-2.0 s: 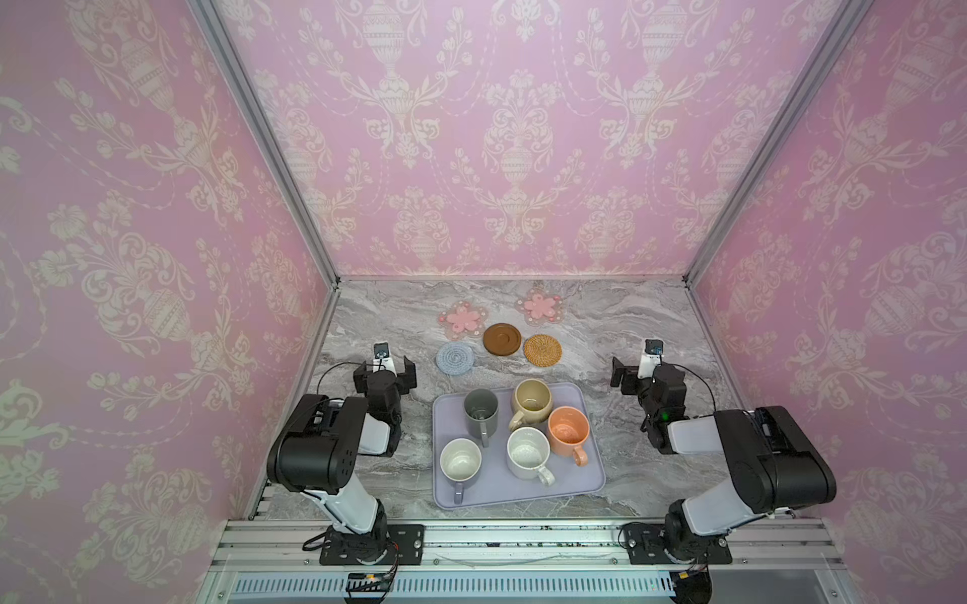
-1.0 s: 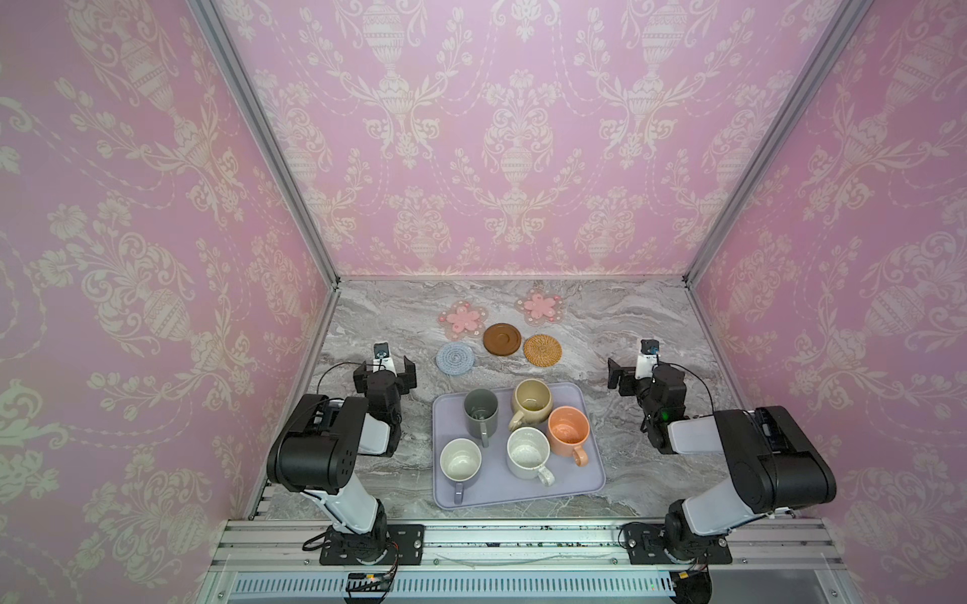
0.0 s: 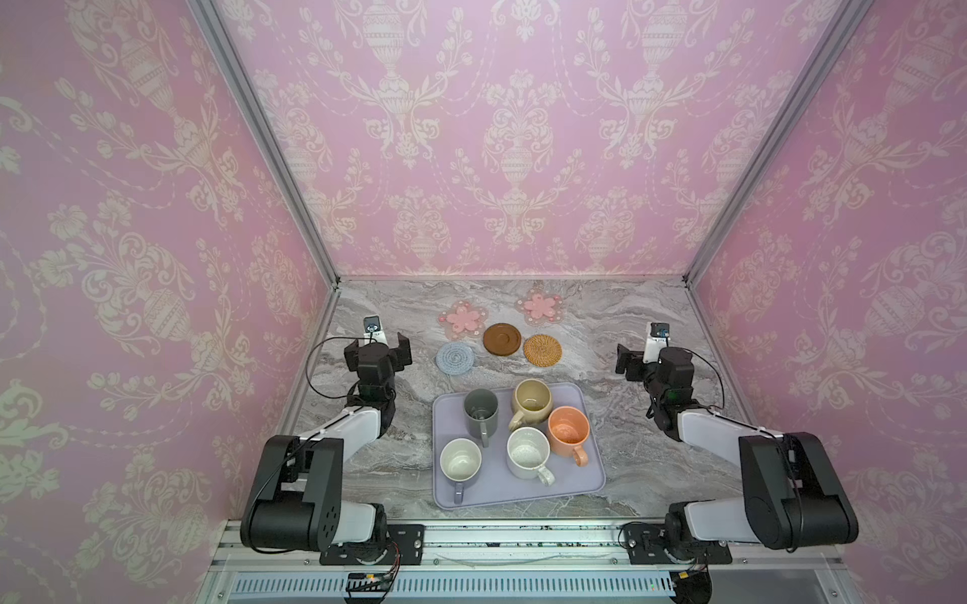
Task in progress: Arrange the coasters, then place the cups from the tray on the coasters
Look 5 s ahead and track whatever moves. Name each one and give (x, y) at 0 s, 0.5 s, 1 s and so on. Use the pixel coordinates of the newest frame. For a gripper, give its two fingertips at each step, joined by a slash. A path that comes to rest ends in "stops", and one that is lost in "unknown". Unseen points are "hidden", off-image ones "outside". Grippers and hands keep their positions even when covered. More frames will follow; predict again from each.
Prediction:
pink flower-shaped coaster: (462, 319) (462, 319) (462, 319) (462, 319) (462, 319) (462, 319) (460, 318) (448, 316) (436, 314) stops
robot's left gripper: (360, 342)/(398, 336) (368, 341)/(396, 332) (401, 325)/(414, 321) (441, 315)/(456, 311) (484, 316)/(495, 314) (491, 323)/(500, 320) (486, 323)/(495, 320) (457, 323)/(466, 318) (446, 330)/(454, 325) (454, 319)/(463, 315) (458, 321)/(467, 318)
robot's right gripper: (620, 346)/(655, 347) (614, 319)/(649, 318) (564, 314)/(593, 310) (543, 319)/(569, 314) (534, 318)/(558, 314) (534, 321)/(560, 317) (533, 323)/(558, 319) (533, 326)/(558, 321) (535, 335)/(561, 330) (534, 314)/(552, 311) (512, 305)/(526, 305)

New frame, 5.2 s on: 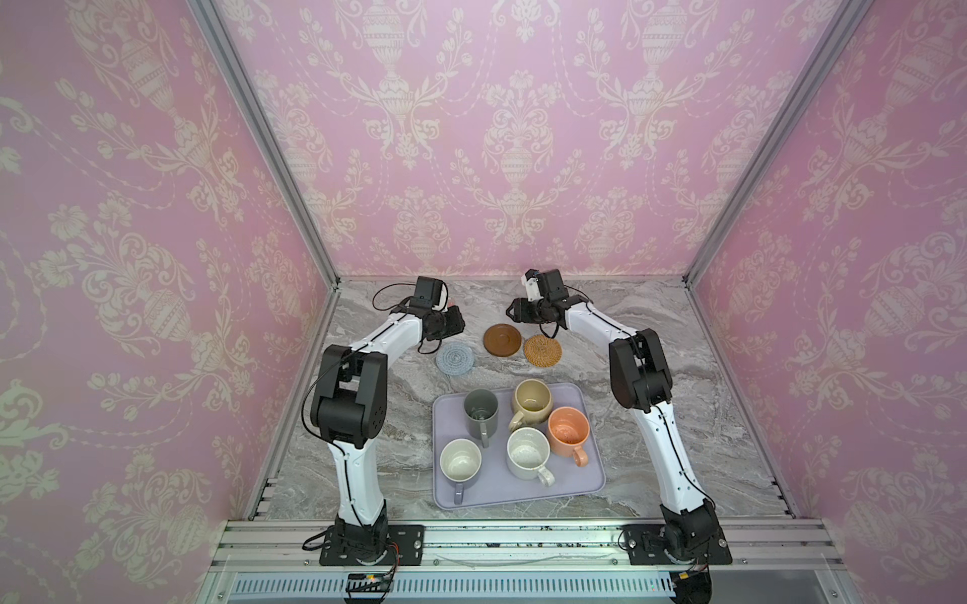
pink flower-shaped coaster: (541, 307) (542, 305) (552, 302) (564, 300) (569, 299) (570, 299) (570, 299) (570, 299) (570, 300) (570, 302) (580, 317)
robot's left gripper: (455, 326)/(464, 323) (446, 330)/(456, 326) (446, 328)/(455, 323) (448, 333)/(457, 327) (467, 321)/(476, 316) (516, 305)/(525, 300) (545, 307)/(554, 301) (546, 304)/(555, 297) (547, 304)/(556, 296) (548, 306)/(556, 298) (557, 318)/(566, 312)
robot's right gripper: (507, 311)/(521, 312) (503, 303)/(515, 309) (517, 302)/(527, 310) (564, 305)/(572, 316) (574, 307)/(585, 317) (595, 292)/(608, 303) (585, 295)/(596, 306) (581, 293)/(590, 305) (579, 296)/(587, 307) (579, 302)/(588, 313) (586, 320)/(597, 332)

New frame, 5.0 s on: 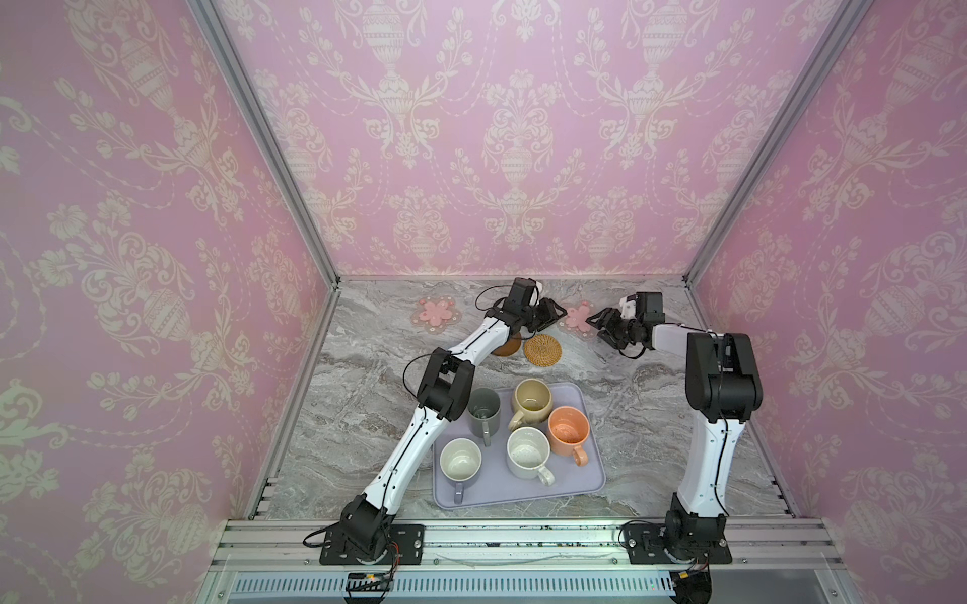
pink flower-shaped coaster: (580, 317) (597, 343) stops
tan woven round coaster: (542, 350) (542, 350) (542, 350) (542, 350) (542, 350) (541, 350) (541, 333) (546, 318) (552, 306) stops
robot's left gripper: (557, 318)/(566, 312) (576, 336)/(586, 331) (553, 309)/(563, 306) (471, 339)/(477, 337) (456, 336)/(461, 335) (442, 337)/(447, 335) (437, 334)/(443, 332) (441, 340)/(447, 338) (446, 336)/(452, 334) (451, 334)/(456, 331) (455, 334)/(461, 331)
robot's right gripper: (586, 320)/(597, 332) (598, 347)/(611, 360) (602, 334)/(618, 344) (549, 337)/(564, 340) (530, 352)/(536, 353) (538, 353)/(542, 354) (538, 337)/(541, 337) (542, 318)/(544, 319) (548, 305)/(550, 307) (544, 300)/(548, 302) (543, 280)/(554, 287)

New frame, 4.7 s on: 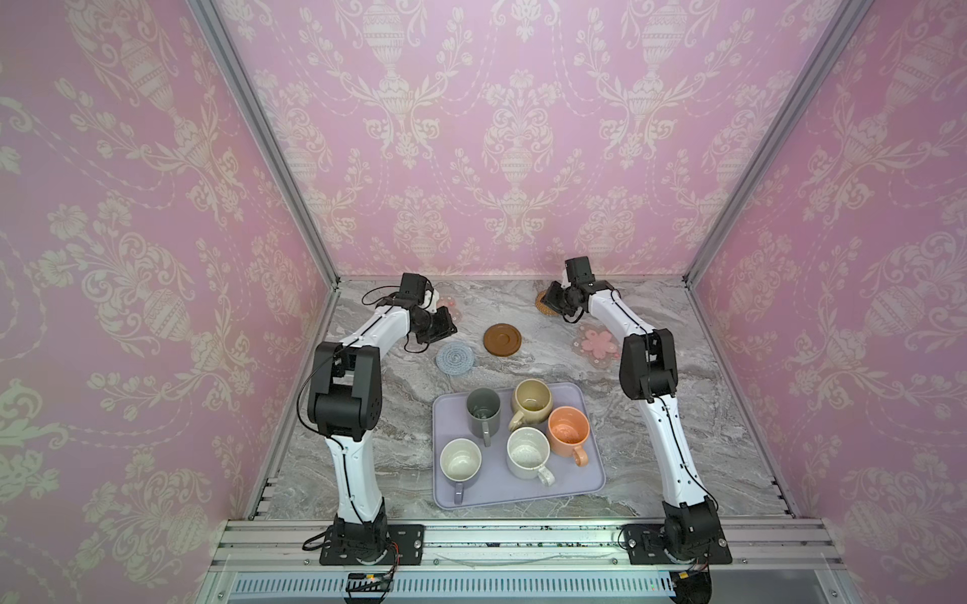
dark brown round coaster: (502, 338) (502, 338) (502, 338) (502, 338) (502, 338) (502, 338) (502, 338) (505, 335) (505, 322) (506, 308) (506, 304)
robot's left gripper: (451, 333)/(457, 330) (455, 333)/(461, 330) (459, 341)/(467, 339) (486, 340)/(493, 339) (498, 338)/(503, 338) (503, 341)/(506, 341) (503, 341)/(506, 341) (507, 331)/(511, 331) (506, 316)/(510, 314) (505, 302)/(509, 299) (508, 299)/(512, 296)
robot's right gripper: (542, 299)/(550, 303) (546, 273)/(557, 280) (563, 320)/(579, 325) (574, 335)/(593, 337) (576, 341)/(595, 342) (577, 344)/(595, 345) (575, 348)/(594, 349) stops

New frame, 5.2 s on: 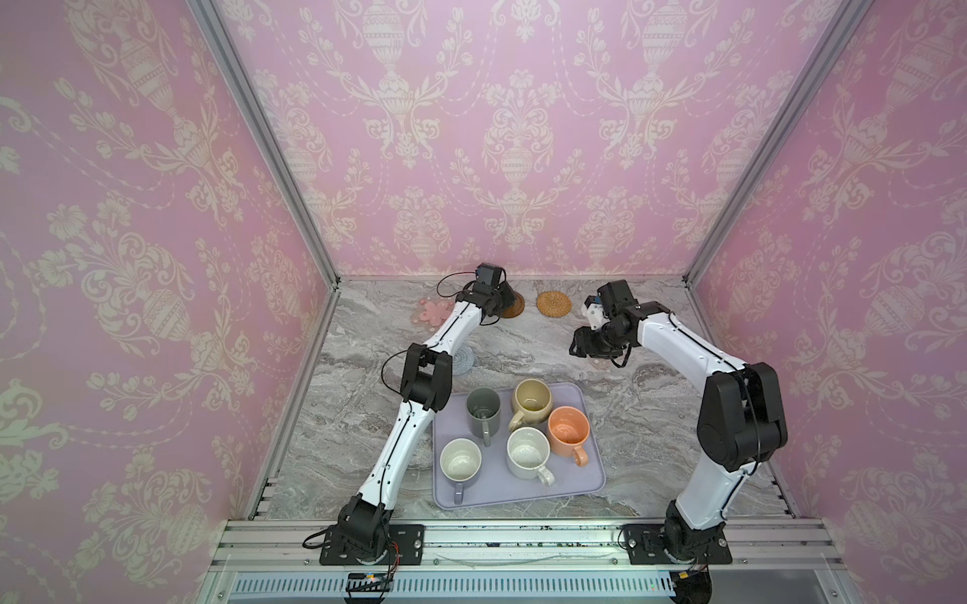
pink flower-shaped coaster: (435, 313) (435, 313) (435, 313) (435, 313) (435, 313) (435, 313) (433, 313) (430, 315) (410, 320) (394, 323) (393, 323)
robot's left gripper: (508, 299)/(512, 296) (509, 295)/(517, 292) (467, 294)/(475, 291) (458, 305)/(466, 302) (457, 311)/(464, 308) (456, 307)/(463, 304) (457, 301)/(463, 298) (453, 306)/(459, 302) (422, 320)/(428, 316) (421, 339)/(428, 336) (442, 346)/(448, 343)
robot's right gripper: (571, 352)/(588, 353) (571, 348)/(588, 350) (572, 347)/(590, 348) (571, 350)/(589, 352) (567, 347)/(586, 349) (560, 347)/(579, 347) (558, 348)/(577, 349) (555, 349)/(573, 349) stops

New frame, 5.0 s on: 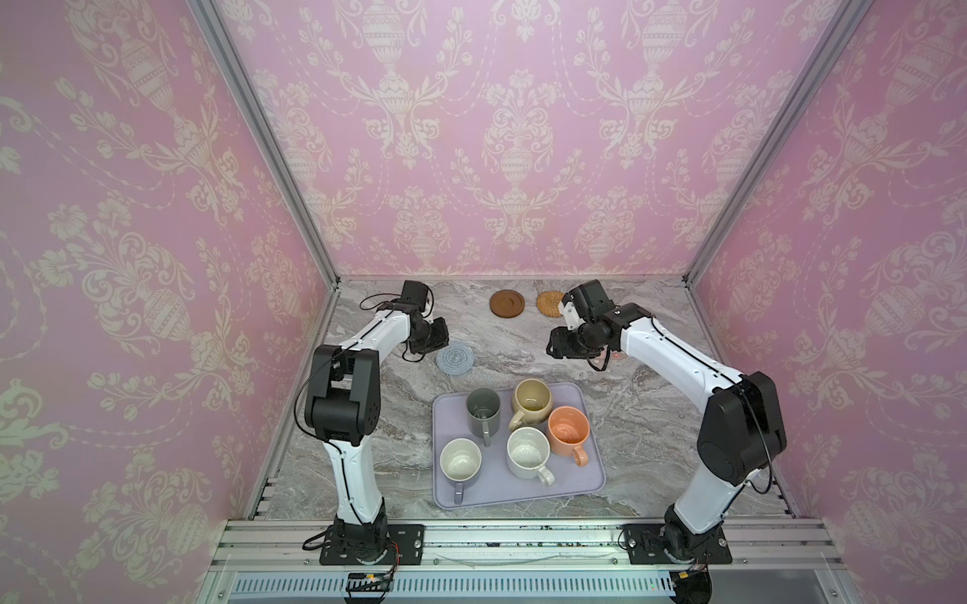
light blue round coaster: (455, 358) (455, 358) (459, 347) (461, 322) (461, 308) stops
robot's left gripper: (442, 346)/(448, 343) (456, 363)/(460, 362) (459, 346)/(462, 345) (464, 321)/(467, 320) (465, 312)/(468, 311) (459, 309)/(463, 307) (459, 308)/(463, 307) (464, 309)/(468, 307) (460, 302)/(468, 299) (425, 323)/(434, 319) (370, 338)/(378, 330)
robot's right gripper: (548, 351)/(566, 351) (552, 357)/(571, 357) (554, 356)/(573, 355) (562, 358)/(581, 358) (564, 358)/(583, 357) (566, 358)/(585, 357) (565, 357)/(584, 357) (566, 358)/(585, 358) (567, 357)/(586, 357) (559, 354)/(577, 355) (514, 346)/(530, 347)

